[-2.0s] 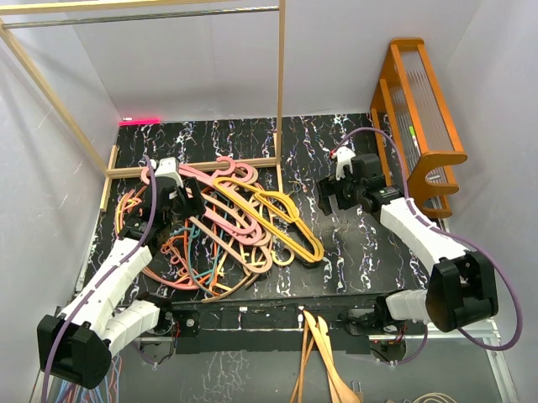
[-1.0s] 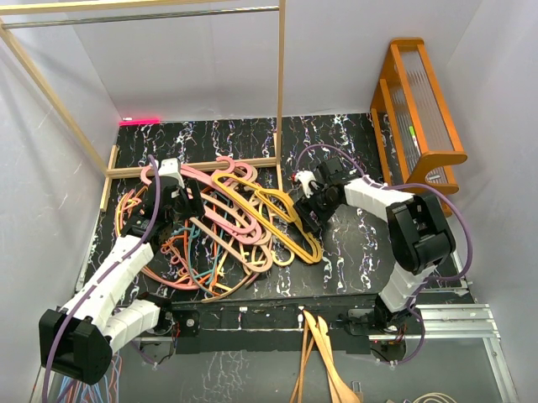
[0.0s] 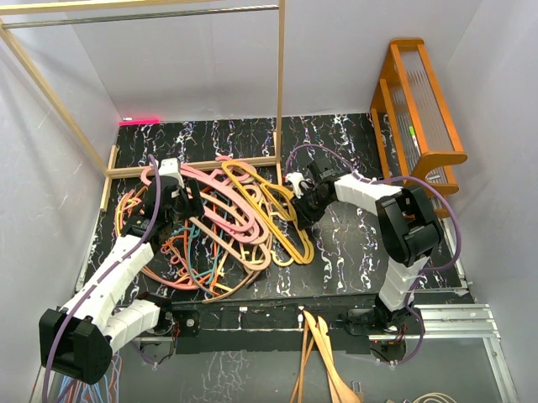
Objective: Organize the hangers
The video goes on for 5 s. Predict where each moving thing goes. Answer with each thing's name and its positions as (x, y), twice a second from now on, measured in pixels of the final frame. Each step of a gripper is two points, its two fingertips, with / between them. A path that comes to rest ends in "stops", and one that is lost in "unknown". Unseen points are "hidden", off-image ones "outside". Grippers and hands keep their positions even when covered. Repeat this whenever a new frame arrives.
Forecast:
yellow hanger with metal hook: (271, 207) (272, 211) (278, 215) (284, 220) (261, 208) (231, 193) (201, 178) (195, 147) (202, 98) (206, 60) (214, 63)
yellow hanger with metal hook: (267, 211) (268, 217) (270, 219) (272, 221) (271, 220) (269, 219) stops
pink plastic hanger: (202, 193) (193, 207) stops
left gripper: (202, 213)/(187, 217) (205, 204)/(185, 208) (220, 203)/(202, 210) (234, 202)/(219, 211) (220, 208)/(207, 215) (199, 209)/(191, 214) (179, 210)/(174, 213) (171, 185)/(167, 188) (178, 144)/(173, 146) (182, 109)/(177, 111) (192, 102)/(187, 104)
right gripper: (300, 225)/(305, 228) (306, 213)/(311, 215) (314, 217)/(318, 220) (321, 221)/(325, 225) (317, 208)/(325, 215) (311, 191)/(325, 202) (305, 175)/(324, 189) (302, 175)/(322, 191) (305, 181)/(324, 197) stops

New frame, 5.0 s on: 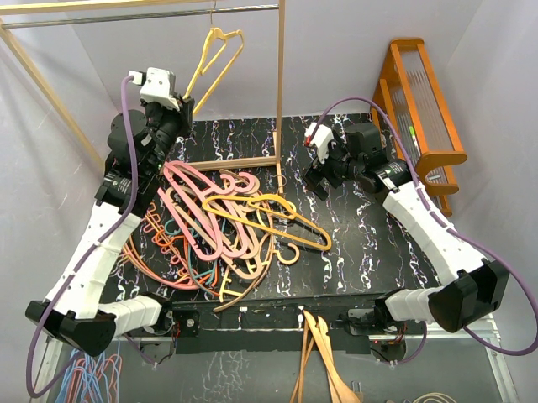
yellow hanger with metal hook: (267, 217) (267, 217) (267, 217) (268, 217) (275, 215) (280, 214) (280, 214) (281, 215) (277, 212) (271, 208) (250, 202)
left gripper: (193, 102)/(188, 104) (200, 105)/(195, 107) (203, 174)/(180, 177) (201, 203)/(180, 205) (211, 204)/(191, 204) (220, 203)/(201, 199) (235, 199)/(213, 201) (242, 200)/(223, 206) (235, 206)/(222, 212) (227, 211)/(219, 216) (211, 219)/(206, 224)
right gripper: (306, 183)/(325, 199) (306, 186)/(324, 203) (301, 222)/(323, 235) (301, 227)/(315, 234) (313, 222)/(320, 227) (322, 220)/(326, 223) (323, 220)/(328, 223) (324, 221)/(328, 224) (322, 218)/(328, 224) (319, 213)/(329, 225) (308, 188)/(325, 204)

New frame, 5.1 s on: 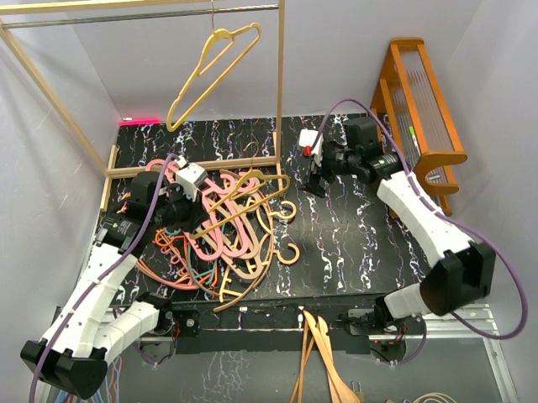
yellow hanger with metal hook: (243, 200) (245, 208) (246, 210) (248, 213) (254, 209) (252, 202) (250, 195) (250, 192) (251, 192) (262, 199) (225, 202)
left gripper: (206, 221)/(201, 227) (209, 225)/(204, 231) (209, 225)/(204, 231) (211, 222)/(206, 228) (213, 214)/(209, 219) (210, 211)/(205, 217) (206, 208)/(202, 214) (206, 207)/(201, 213) (207, 207)/(203, 213) (212, 214)/(207, 220) (189, 222)/(185, 227)
right gripper: (304, 180)/(323, 196) (273, 129)/(283, 162) (259, 170)/(270, 188) (281, 197)/(290, 209) (295, 205)/(304, 215) (284, 184)/(296, 189) (274, 163)/(288, 163) (276, 157)/(285, 157) (278, 163)/(283, 162) (293, 177)/(298, 180) (292, 137)/(298, 179)

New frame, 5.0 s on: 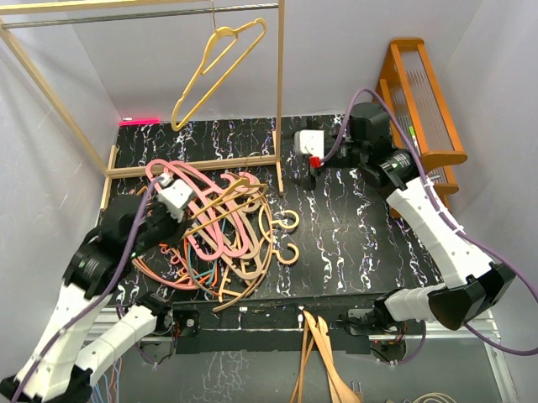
yellow hanger with metal hook: (225, 203) (214, 184) (218, 122) (220, 95) (223, 73) (228, 59) (241, 57) (258, 57) (261, 71) stops
left gripper: (189, 224)/(185, 229) (189, 187)/(185, 192) (183, 140)/(180, 144) (188, 118)/(184, 120) (196, 98)/(191, 97) (204, 84)/(199, 82) (204, 85)/(191, 86) (198, 91)/(173, 98) (211, 212)/(187, 212) (239, 228)/(223, 234) (260, 224)/(247, 237)
right gripper: (291, 139)/(298, 181) (308, 112)/(298, 152) (328, 123)/(311, 154) (334, 123)/(316, 154) (336, 123)/(319, 154) (337, 123)/(320, 154) (338, 125)/(320, 155) (340, 128)/(321, 156) (318, 159)/(312, 178) (306, 201)/(325, 206) (306, 206)/(325, 211)

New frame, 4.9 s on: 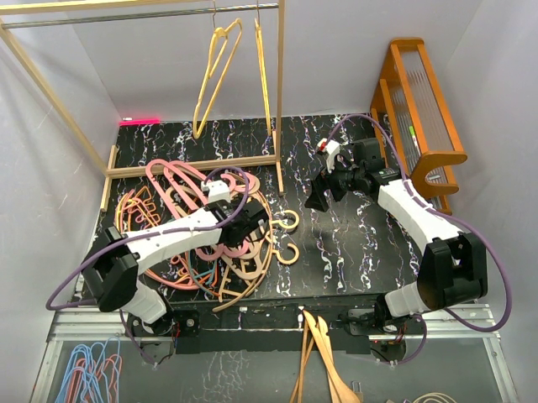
pink plastic hanger: (191, 207) (189, 206) (192, 206) (196, 205) (200, 203) (203, 202) (205, 201) (209, 199) (196, 196) (178, 197) (126, 156)
pink plastic hanger: (214, 206) (214, 206) (228, 207) (236, 206) (239, 204) (242, 203) (244, 203) (251, 202) (255, 198) (257, 199) (259, 202)
beige plastic hanger: (230, 210) (230, 210) (228, 211) (230, 212) (232, 213) (235, 214) (236, 214) (239, 210) stops
left gripper: (262, 225)/(249, 237) (246, 220)/(231, 235) (238, 232)/(225, 242) (233, 235)/(223, 244) (228, 236)/(220, 244) (223, 237)/(217, 244) (223, 237)/(217, 244) (227, 235)/(222, 242) (215, 237)/(210, 243) (197, 243)/(192, 248) (159, 213)/(154, 219)
right gripper: (306, 206)/(325, 211) (306, 206)/(325, 211) (306, 206)/(325, 211) (304, 203)/(317, 210) (302, 201)/(308, 209) (300, 198)/(299, 208) (289, 191)/(290, 196) (288, 191)/(290, 194) (292, 188)/(293, 190) (294, 188)/(296, 191) (296, 190)/(297, 193)

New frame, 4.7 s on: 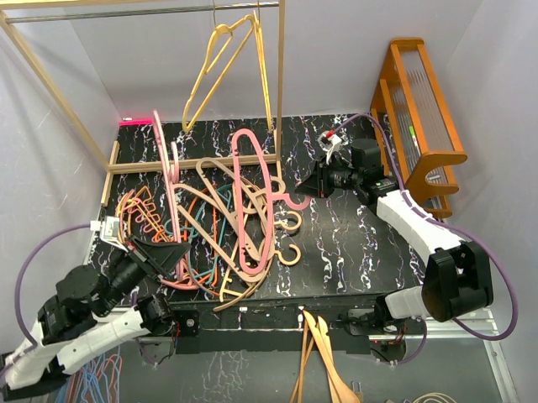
pink plastic hanger: (171, 194) (94, 125) (116, 85) (153, 42) (237, 17) (290, 18) (257, 36) (219, 57) (202, 76) (178, 93) (186, 102)
pink plastic hanger: (258, 201) (260, 202) (260, 205) (261, 209) (264, 215) (269, 218) (272, 218) (272, 219) (271, 221) (270, 223) (269, 226)
beige plastic hanger: (221, 228) (221, 228) (221, 228) (222, 232) (222, 238) (223, 242) (224, 243) (224, 243) (224, 245) (224, 248) (224, 252)
beige plastic hanger: (241, 207) (241, 207) (241, 207) (244, 209) (248, 212) (251, 214) stops
left gripper: (190, 244)/(185, 249) (137, 187)/(132, 194) (162, 159)/(155, 164) (197, 127)/(186, 127) (264, 100)/(249, 95) (301, 91)/(289, 86) (274, 103)/(264, 98) (246, 123)/(238, 119) (236, 145)/(228, 143) (219, 162)/(212, 161) (221, 168)/(214, 167)
right gripper: (295, 190)/(297, 192) (296, 191)/(298, 193) (295, 191)/(296, 194) (296, 194)/(297, 196) (298, 198)/(300, 201) (302, 200)/(304, 203) (305, 201)/(306, 203) (305, 201)/(306, 204) (304, 203)/(306, 205) (304, 205)/(306, 207) (304, 207)/(305, 210)

